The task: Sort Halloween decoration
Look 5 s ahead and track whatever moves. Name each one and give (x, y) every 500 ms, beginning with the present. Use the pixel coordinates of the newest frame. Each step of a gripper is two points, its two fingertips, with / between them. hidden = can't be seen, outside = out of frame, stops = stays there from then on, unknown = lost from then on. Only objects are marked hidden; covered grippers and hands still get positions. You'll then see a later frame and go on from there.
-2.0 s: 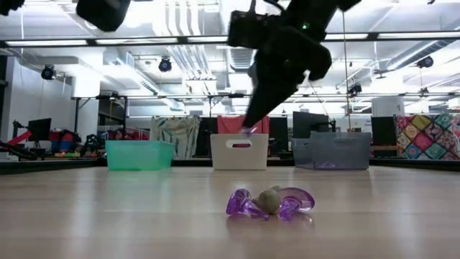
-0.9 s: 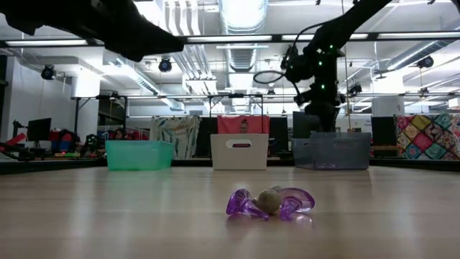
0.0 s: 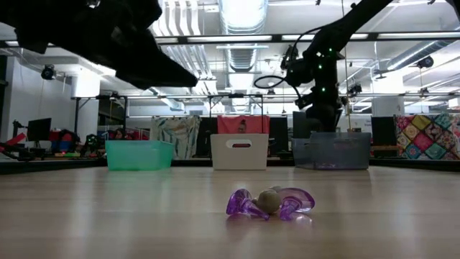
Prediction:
robot's left gripper: (194, 85)/(194, 84) (212, 75)/(212, 73) (224, 84)/(222, 82) (241, 106)/(229, 99) (263, 117)/(249, 114) (270, 138)/(254, 136) (282, 161)/(265, 163) (282, 162)/(265, 164) (282, 163)/(264, 165) (281, 163)/(264, 165) (284, 185)/(266, 187)
robot's right gripper: (328, 135)/(329, 134) (319, 106)/(321, 106) (311, 67)/(311, 69) (317, 47)/(315, 51) (341, 56)/(336, 62) (340, 57)/(335, 63) (339, 56)/(335, 62) (336, 57)/(332, 63) stops

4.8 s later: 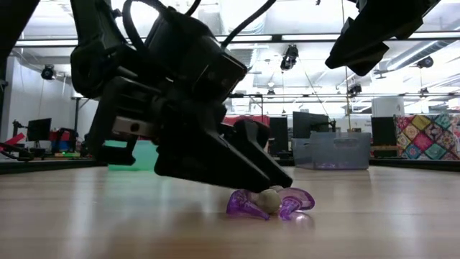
small beige ball: (276, 194) (276, 194) (278, 194) (283, 187) (279, 159) (275, 130) (269, 109) (254, 116) (239, 124) hidden hidden
robot's left gripper: (284, 184)/(266, 185) (284, 185)/(266, 187) (284, 194)/(265, 198) (284, 205)/(274, 208) (280, 205)/(279, 206) (286, 175)/(286, 175) (264, 103)/(264, 103) (238, 103)/(238, 103) (237, 122)/(237, 122) (240, 135)/(240, 135) (243, 110)/(243, 110)
robot's right gripper: (334, 57)/(331, 64) (333, 58)/(329, 64) (331, 58)/(327, 64) (329, 58)/(326, 64) (329, 58)/(326, 64) (330, 57)/(327, 63) (326, 39)/(323, 46) (324, 31)/(321, 38) (328, 42)/(326, 48) (331, 46)/(328, 52) (333, 49)/(331, 55)

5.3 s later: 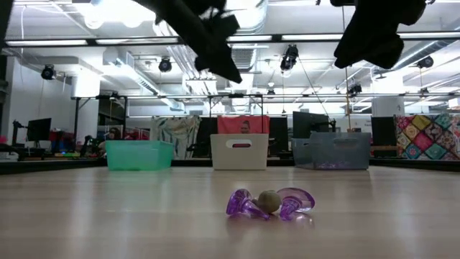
robot's left gripper: (240, 83)/(240, 83) (226, 34)/(226, 34) (216, 37)/(216, 37) (218, 33)/(218, 33) (218, 33)/(218, 33) (217, 33)/(217, 33) (217, 33)/(217, 33) (217, 34)/(217, 34) (217, 34)/(217, 34) (217, 34)/(217, 34) (221, 19)/(221, 19)
robot's right gripper: (339, 58)/(339, 65) (379, 76)/(381, 83) outside outside outside outside outside outside outside outside outside

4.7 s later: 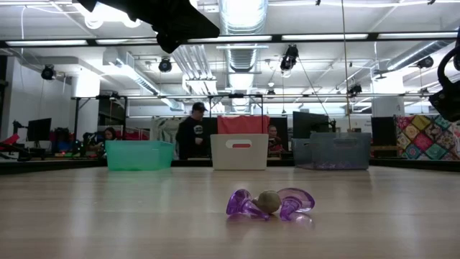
green plastic spider: hidden hidden hidden hidden (459, 181) (459, 181) (459, 178) (447, 181) (440, 183) stops
robot's left gripper: (217, 34)/(217, 34) (222, 6)/(222, 6) (222, 4)/(222, 4) (221, 2)/(221, 2) (223, 6)/(223, 6) (248, 32)/(248, 32) (279, 48)/(279, 48) (282, 63)/(282, 63) (303, 50)/(303, 50) (320, 46)/(320, 46) (321, 44)/(321, 44)
robot's right gripper: outside outside outside outside (447, 171)/(447, 171) (436, 155)/(436, 155) outside (424, 169)/(424, 169) (427, 139)/(427, 139) (414, 146)/(414, 146) (443, 167)/(443, 167)

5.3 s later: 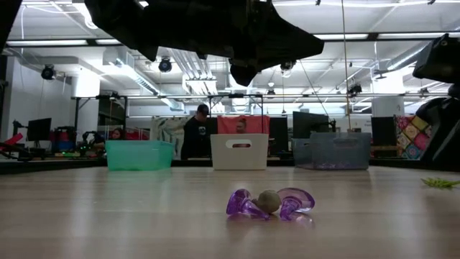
green plastic spider: (440, 183) (436, 181) (435, 176) (386, 132) (305, 81) (222, 81) (174, 104) hidden hidden hidden hidden
robot's left gripper: (320, 45)/(320, 45) (320, 45)/(320, 45) (320, 45)/(320, 45) outside outside outside outside outside outside outside outside
robot's right gripper: (440, 164)/(428, 164) (448, 199)/(433, 194) (446, 199)/(440, 197) (415, 147)/(414, 147) (298, 82)/(298, 82) (220, 79)/(220, 79) (175, 101)/(175, 101) (155, 119)/(155, 119) (152, 123)/(156, 123) (171, 94)/(174, 94) (218, 27)/(219, 28)

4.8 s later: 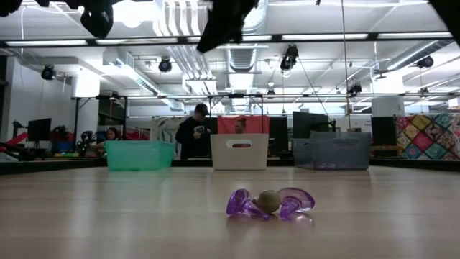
translucent purple plastic peg: (245, 205) (245, 205) (245, 205) (245, 205) (245, 205) (245, 205) (246, 204) (252, 199) (258, 188) (271, 143) (285, 60)
small beige ball: (268, 201) (268, 201) (268, 201) (268, 201) (268, 201) (268, 201) (269, 201) (274, 201) (277, 201) stops
robot's left gripper: outside outside (168, 2)/(168, 2) (203, 34)/(202, 33) (225, 109)/(213, 103) (240, 190)/(224, 199) (245, 200)/(240, 210) (245, 199)/(244, 203) (246, 195)/(246, 195) (258, 148)/(258, 148) (277, 58)/(277, 58)
robot's right gripper: (200, 51)/(201, 52) (261, 15)/(260, 17) (368, 33)/(365, 36) outside outside outside outside outside outside outside (451, 29)/(444, 33)

